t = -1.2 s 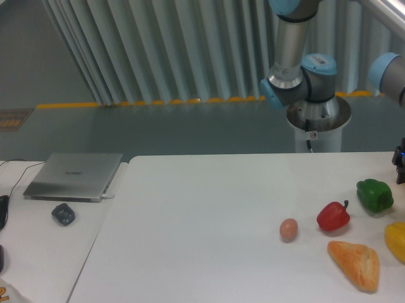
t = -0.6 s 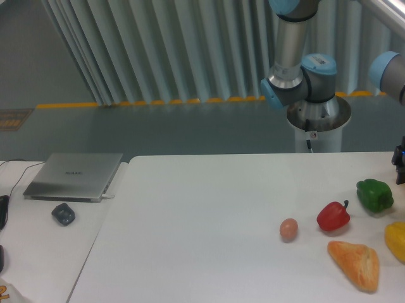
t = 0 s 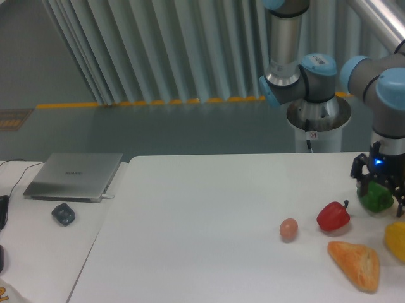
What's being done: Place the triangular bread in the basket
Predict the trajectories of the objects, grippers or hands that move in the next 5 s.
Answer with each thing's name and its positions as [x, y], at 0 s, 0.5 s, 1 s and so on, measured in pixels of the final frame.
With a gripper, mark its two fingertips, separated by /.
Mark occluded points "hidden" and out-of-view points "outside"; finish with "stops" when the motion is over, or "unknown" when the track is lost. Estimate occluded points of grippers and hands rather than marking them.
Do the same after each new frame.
gripper: [399, 210]/[365, 191] [390, 231]/[352, 215] [374, 246]/[340, 228] [372, 255]/[339, 236] [361, 255]/[345, 245] [358, 249]/[351, 245] [364, 227]/[357, 223] outside outside outside outside

